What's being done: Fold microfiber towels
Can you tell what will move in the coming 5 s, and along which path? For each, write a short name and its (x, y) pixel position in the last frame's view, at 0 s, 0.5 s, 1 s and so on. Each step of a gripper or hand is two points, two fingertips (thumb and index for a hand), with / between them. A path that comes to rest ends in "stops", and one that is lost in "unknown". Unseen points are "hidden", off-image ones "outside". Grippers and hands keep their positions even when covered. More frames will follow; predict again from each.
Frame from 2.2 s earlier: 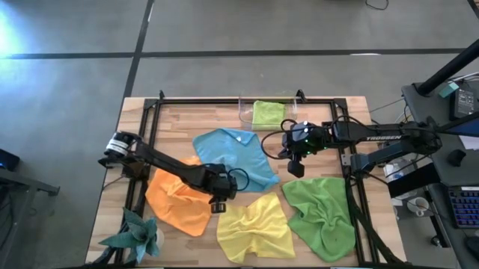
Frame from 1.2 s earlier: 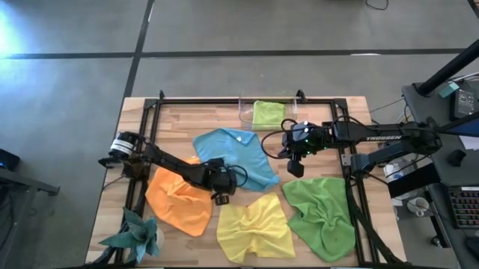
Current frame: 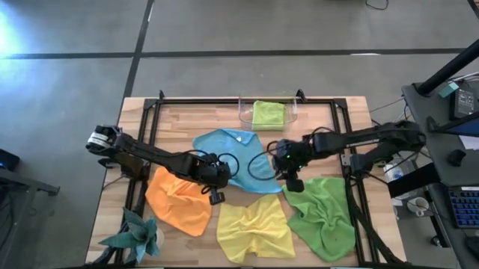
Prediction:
blue microfiber towel: (236, 161) (236, 161) (236, 161) (236, 161) (237, 160) (243, 158) (247, 154) (245, 149) (252, 140) (255, 142) (256, 148)
robot's left gripper: (224, 182)/(224, 182) (223, 182)/(223, 182) (223, 182)/(223, 182) (223, 182)/(223, 182) (225, 181)/(225, 181) (229, 162)/(229, 162) (230, 140)/(230, 140) (226, 127)/(226, 127) (229, 120)/(229, 120) (236, 125)/(236, 125) (227, 115)/(227, 115)
robot's right gripper: (277, 180)/(276, 176) (278, 190)/(277, 186) (279, 193)/(278, 188) (278, 194)/(277, 190) (278, 187)/(278, 187) (278, 163)/(278, 163) (281, 141)/(281, 141) (287, 125)/(287, 125) (282, 134)/(282, 134) (284, 120)/(284, 120) (282, 135)/(282, 135)

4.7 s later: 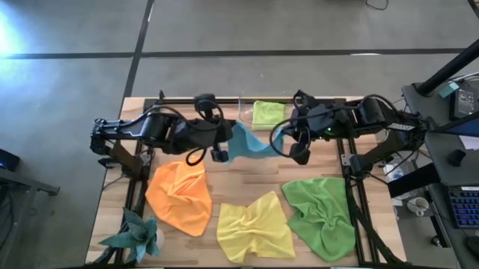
blue microfiber towel: (252, 143) (258, 152) (257, 156) (252, 155) (249, 147) (253, 125) (252, 150) (252, 170) stops
robot's left gripper: (235, 121)/(235, 121) (233, 117)/(233, 117) (236, 126)/(236, 126) (228, 137)/(228, 137) (220, 114)/(220, 114) (215, 103)/(215, 103) (219, 160)/(219, 160) (221, 174)/(221, 174) (222, 157)/(222, 157) stops
robot's right gripper: (282, 130)/(282, 130) (278, 151)/(278, 151) (275, 149)/(275, 149) (288, 152)/(288, 152) (293, 128)/(293, 128) (295, 112)/(295, 112) (291, 170)/(291, 170) (286, 182)/(286, 182) (283, 166)/(283, 166) (285, 161)/(285, 161) (284, 160)/(284, 160)

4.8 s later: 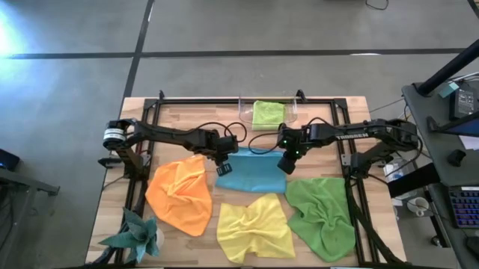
blue microfiber towel: (252, 170) (252, 170) (252, 170) (252, 170) (252, 170) (251, 168) (248, 163) (246, 160) (244, 157) (240, 156) (233, 156)
robot's left gripper: (224, 155)/(224, 155) (225, 154)/(226, 156) (224, 150)/(225, 156) (228, 152)/(229, 157) (227, 162)/(229, 167) (226, 163)/(228, 168) (217, 134)/(218, 139) (227, 140)/(229, 145) (248, 153)/(250, 158) (248, 166)/(251, 171) (240, 173)/(242, 178)

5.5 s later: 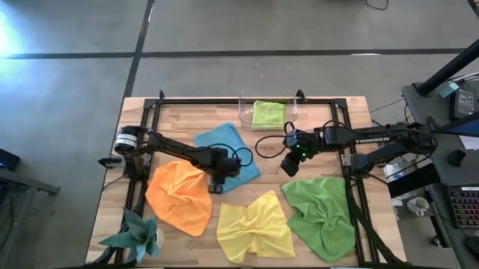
blue microfiber towel: (227, 157) (226, 153) (226, 152) (226, 152) (226, 152) (226, 152) (228, 155) (232, 159) (234, 162) stops
robot's left gripper: (220, 173)/(219, 179) (224, 166)/(223, 172) (217, 183)/(216, 189) (217, 183)/(216, 190) (216, 181)/(215, 187) (220, 180)/(220, 183) (232, 188)/(232, 188) (236, 188)/(236, 188) (238, 187)/(238, 187) (239, 186)/(239, 186) (240, 184)/(240, 184)
robot's right gripper: (283, 162)/(285, 159) (282, 162)/(284, 158) (282, 161)/(284, 158) (282, 162)/(284, 159) (283, 164)/(285, 161) (281, 164)/(283, 160) (279, 170)/(279, 166) (273, 179)/(271, 171) (268, 186)/(266, 178) (266, 189)/(265, 182) (265, 182)/(265, 176)

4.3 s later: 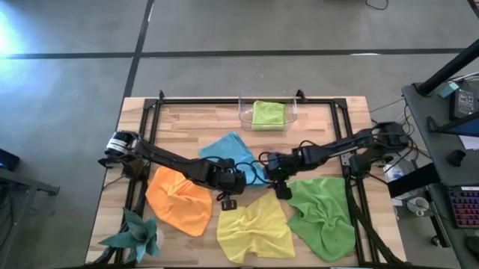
blue microfiber towel: (235, 162) (236, 163) (236, 163) (240, 167) (244, 172) (248, 176) stops
robot's left gripper: (238, 186)/(238, 186) (240, 185)/(240, 185) (240, 184)/(240, 184) (242, 188)/(242, 188) (238, 184)/(238, 184) (231, 171)/(231, 171) (229, 166)/(229, 166) (225, 159)/(227, 165) (230, 172)/(232, 180) (235, 184)/(236, 192) (235, 187)/(236, 194)
robot's right gripper: (267, 188)/(265, 180) (265, 185)/(265, 177) (264, 180)/(264, 180) (276, 181)/(276, 181) (272, 175)/(272, 175) (264, 163)/(264, 163) (262, 162)/(263, 162) (265, 159)/(268, 154) (287, 161)/(290, 155) (289, 171)/(289, 162) (283, 173)/(284, 164)

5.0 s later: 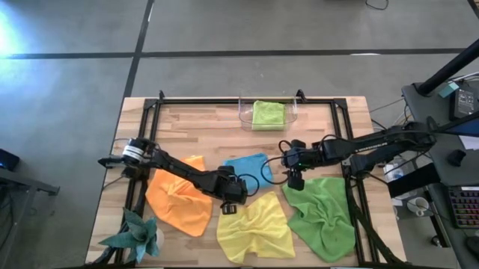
blue microfiber towel: (248, 174) (248, 174) (248, 173) (249, 173) (252, 172) (255, 170) (260, 167) (264, 137) (266, 111) (263, 90) (263, 81)
hand on the left: outside outside outside outside outside outside outside outside outside (234, 262)/(231, 256) (228, 253)/(230, 242)
robot's left gripper: (235, 187)/(236, 194) (234, 185)/(234, 189) (236, 185)/(236, 185) (237, 185)/(237, 185) (238, 183)/(238, 183) (240, 179)/(240, 179) (246, 155)/(246, 155) (251, 129)/(251, 129) (254, 102)/(254, 103) (254, 82)/(254, 82) (253, 77)/(253, 77)
robot's right gripper: (283, 173)/(284, 164) (277, 178)/(277, 169) (271, 185)/(270, 176) (270, 190)/(268, 182) (268, 182)/(268, 177) (268, 178)/(268, 178) (274, 167)/(274, 167) (275, 144)/(275, 144) (278, 108)/(278, 108) (277, 86)/(277, 86) (278, 76)/(278, 76)

